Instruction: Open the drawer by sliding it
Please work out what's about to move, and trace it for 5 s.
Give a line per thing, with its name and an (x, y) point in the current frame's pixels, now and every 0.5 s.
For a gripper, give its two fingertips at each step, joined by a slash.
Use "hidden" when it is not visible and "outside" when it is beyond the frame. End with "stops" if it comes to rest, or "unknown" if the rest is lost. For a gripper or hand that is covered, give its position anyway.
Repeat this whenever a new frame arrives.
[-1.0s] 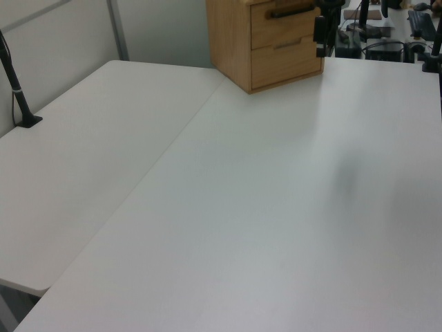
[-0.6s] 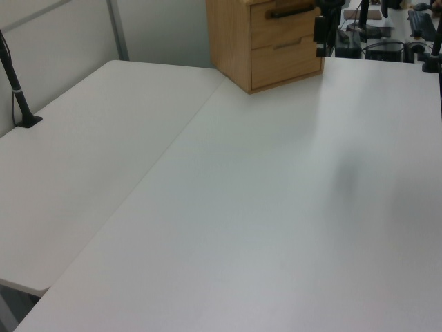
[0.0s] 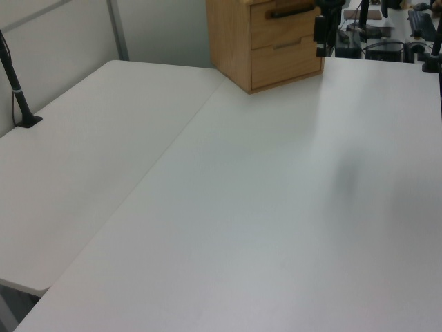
wooden drawer with black handle: (285, 20) (285, 20) (285, 20) (285, 20) (285, 20) (285, 20) (285, 20) (285, 20) (286, 21) (293, 24) (300, 28)
gripper: (331, 45)/(321, 56) (332, 43)/(322, 55) (335, 42)/(322, 52) (321, 20)/(320, 33) (302, 5)/(306, 27) (296, 5)/(299, 25) (288, 4)/(290, 19) (290, 7)/(292, 15) (293, 12)/(295, 16) (307, 17)/(308, 22) (328, 21)/(330, 23)

